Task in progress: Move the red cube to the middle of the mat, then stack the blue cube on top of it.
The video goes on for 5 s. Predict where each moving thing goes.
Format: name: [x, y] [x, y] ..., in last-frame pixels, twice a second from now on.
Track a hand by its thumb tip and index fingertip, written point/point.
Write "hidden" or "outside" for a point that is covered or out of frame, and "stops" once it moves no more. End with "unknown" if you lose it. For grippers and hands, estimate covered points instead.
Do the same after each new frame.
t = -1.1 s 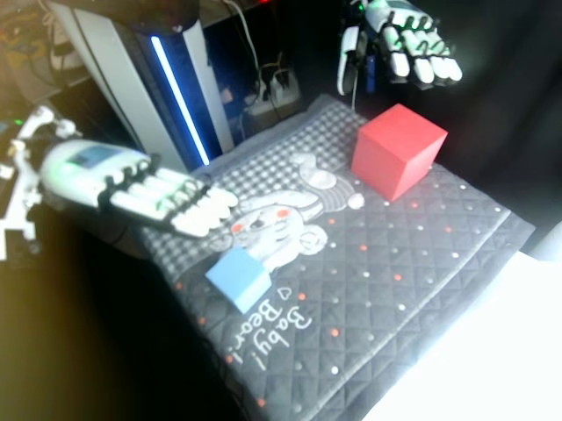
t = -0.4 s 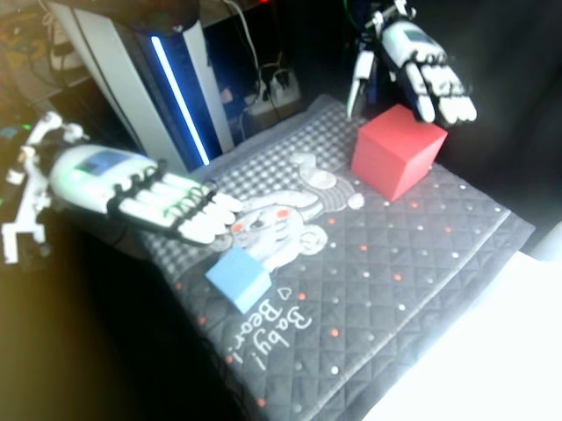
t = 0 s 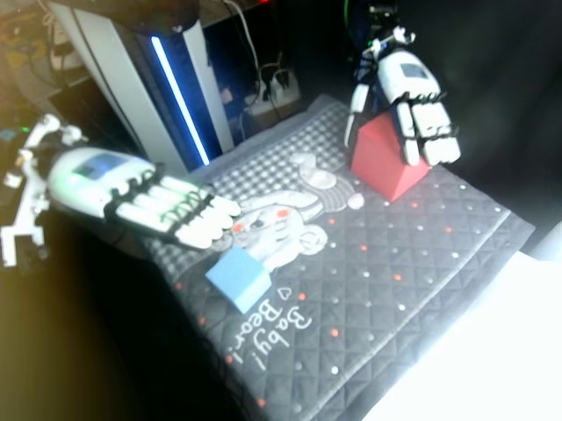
red cube: [398, 152] [388, 142] [371, 138] [331, 179] [326, 191] stops
blue cube: [239, 279] [239, 279] [239, 279] [239, 279] [239, 279] [239, 279] [239, 279] [232, 269] [265, 233] [302, 159] [318, 153]
left robot hand: [141, 254]/[240, 211] [144, 255]/[240, 212] [145, 256]/[241, 214] [145, 258]/[238, 221] [151, 262]/[241, 230] [170, 274]/[259, 257] [192, 283]/[278, 279] [203, 282]/[263, 260] [237, 264]/[309, 198] [269, 176]/[374, 92] [287, 161]/[377, 93]
right robot hand: [347, 146]/[413, 164] [345, 138]/[398, 153] [329, 106]/[370, 138] [287, 141]/[318, 188] [275, 142]/[330, 182] [309, 111]/[380, 115] [339, 93]/[427, 68] [343, 91]/[432, 69] [351, 96]/[433, 68] [357, 90]/[448, 71] [362, 92]/[453, 75]

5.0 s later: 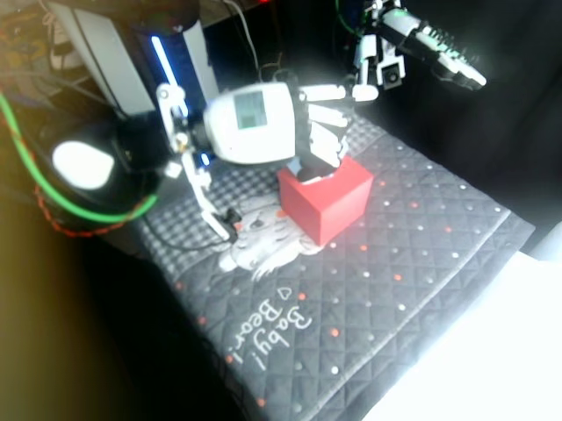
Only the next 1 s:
left robot hand: [287, 161]/[377, 93] [277, 156]/[372, 94] [266, 151]/[367, 94]

